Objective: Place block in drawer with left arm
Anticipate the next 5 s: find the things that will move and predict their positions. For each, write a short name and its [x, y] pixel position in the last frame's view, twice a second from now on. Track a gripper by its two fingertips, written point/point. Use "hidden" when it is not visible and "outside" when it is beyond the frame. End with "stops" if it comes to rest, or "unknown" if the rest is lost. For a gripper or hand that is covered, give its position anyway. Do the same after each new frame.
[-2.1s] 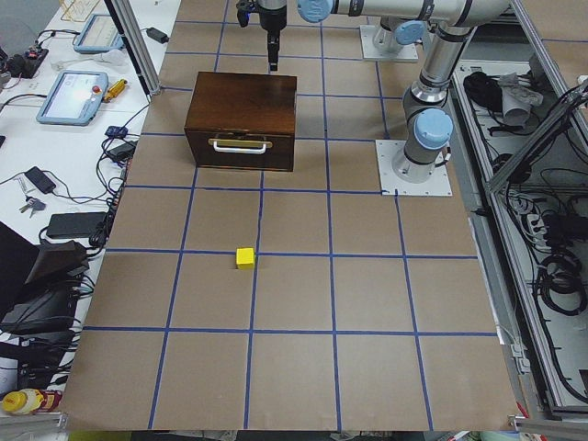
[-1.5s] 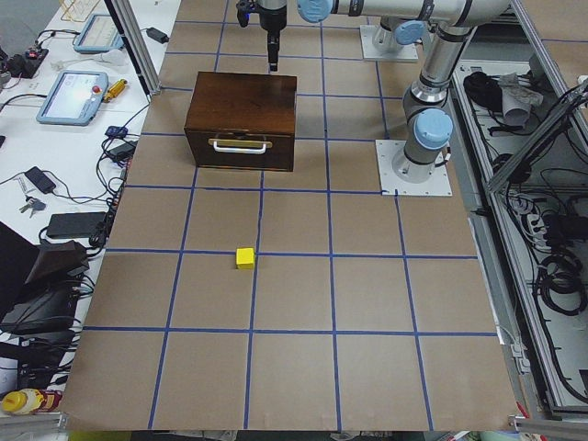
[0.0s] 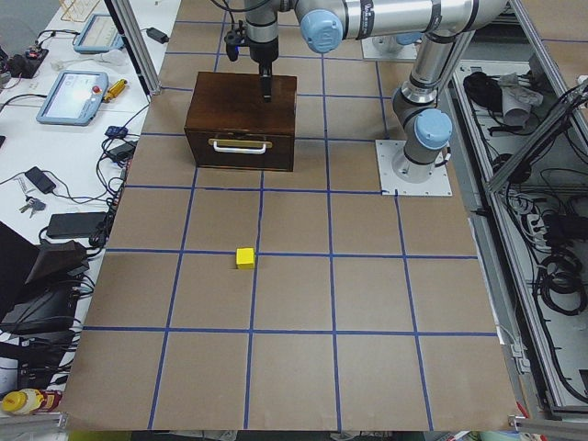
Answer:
wooden drawer with white handle: [242, 131] [242, 131] [242, 131] [242, 131] [242, 131] [242, 131] [242, 131] [242, 132] [241, 134] [241, 141] [240, 150]
robot's left gripper: [268, 102]/[268, 82] [269, 151]/[264, 128] [264, 174]/[258, 149] [251, 178]/[250, 151] [246, 176]/[246, 150] [241, 174]/[242, 148] [239, 175]/[241, 150] [238, 178]/[240, 153] [238, 182]/[239, 157] [240, 191]/[240, 165] [242, 202]/[241, 176]

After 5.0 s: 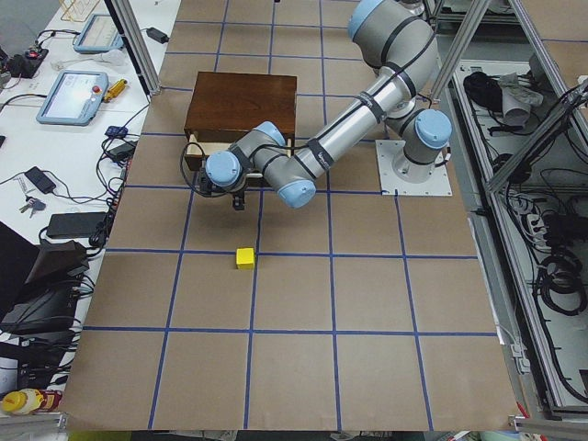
robot's left gripper: [242, 201]/[241, 175] [244, 210]/[241, 184] [245, 214]/[242, 188] [244, 209]/[242, 182] [253, 192]/[251, 164] [272, 163]/[271, 134] [282, 133]/[280, 106] [280, 94]/[277, 73] [272, 77]/[272, 59] [267, 76]/[267, 57] [267, 76]/[268, 57]

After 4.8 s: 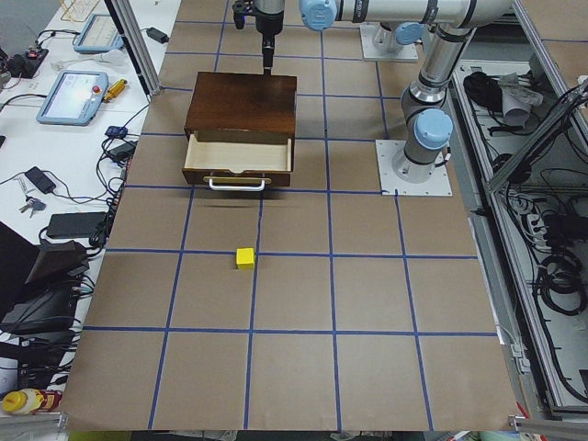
robot's left gripper: [267, 75]/[268, 57] [266, 82]/[269, 63] [267, 107]/[276, 86] [274, 153]/[288, 130] [261, 196]/[284, 176] [246, 222]/[274, 209] [234, 240]/[263, 233] [231, 251]/[259, 246] [231, 255]/[259, 251] [234, 260]/[261, 257] [234, 262]/[261, 259]

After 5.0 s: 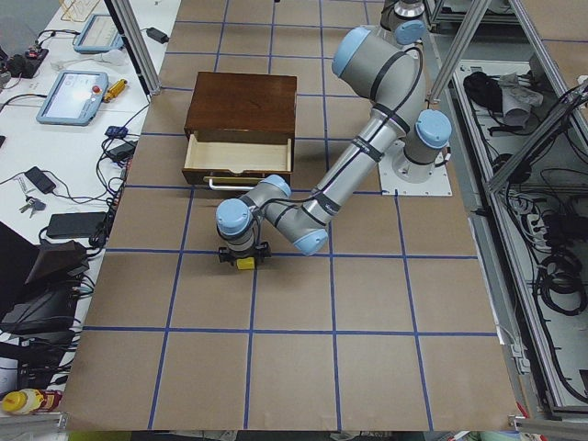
yellow block: [245, 258] [246, 259] [246, 259] [246, 259] [246, 259] [246, 259] [246, 258] [244, 246] [244, 207] [242, 177] [238, 159]
robot's left gripper: [234, 262]/[261, 259] [235, 261]/[261, 258] [236, 261]/[261, 258] [241, 261]/[257, 260] [241, 261]/[256, 260] [241, 261]/[256, 260] [240, 261]/[256, 259] [238, 249]/[255, 248] [241, 215]/[259, 214] [230, 166]/[248, 166] [229, 148]/[246, 149]

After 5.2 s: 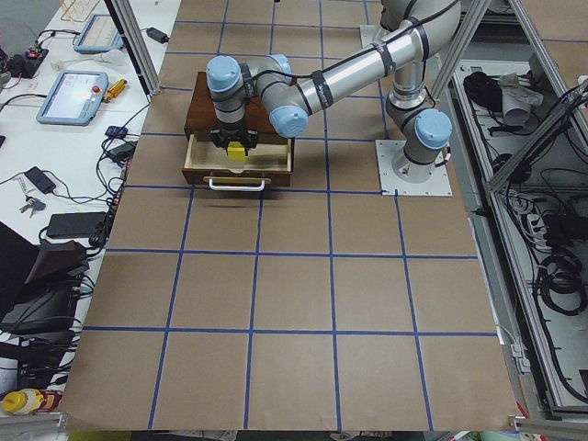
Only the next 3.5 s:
robot's left gripper: [231, 153]/[247, 153] [232, 158]/[248, 159] [232, 142]/[260, 142] [253, 113]/[282, 107] [269, 96]/[289, 80] [270, 75]/[279, 58] stops

